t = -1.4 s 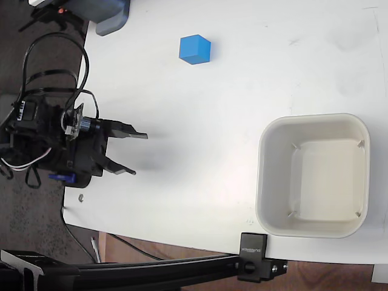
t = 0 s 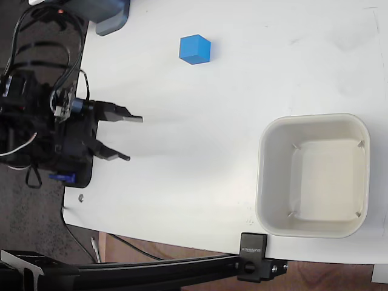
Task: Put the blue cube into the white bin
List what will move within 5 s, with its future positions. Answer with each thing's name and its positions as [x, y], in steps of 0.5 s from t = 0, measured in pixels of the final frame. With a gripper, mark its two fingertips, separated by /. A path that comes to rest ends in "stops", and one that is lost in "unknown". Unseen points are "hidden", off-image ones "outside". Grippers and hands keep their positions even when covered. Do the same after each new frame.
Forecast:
blue cube: [195, 49] [195, 49] [195, 49] [195, 49] [195, 49] [195, 49] [195, 49] [192, 56] [214, 83] [264, 130] [320, 178]
black robot gripper: [142, 119]/[129, 159] [156, 35]/[144, 72] [176, 18]/[164, 53] [185, 20]/[175, 55] [190, 25]/[181, 59] [194, 28]/[186, 62] [199, 32]/[192, 64] [195, 43]/[192, 70] [219, 69]/[216, 99] [274, 113]/[268, 150] [289, 140]/[277, 183]

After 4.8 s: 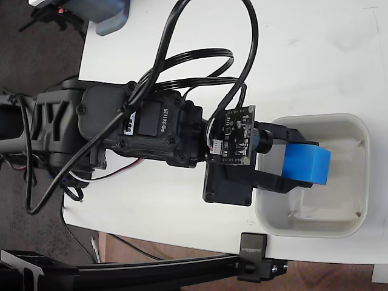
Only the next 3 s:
blue cube: [306, 164] [342, 200] stops
black robot gripper: [318, 145]/[311, 185] [246, 133]/[227, 181] [145, 131]/[131, 168] [146, 132]/[134, 168] [147, 134]/[138, 172] stops

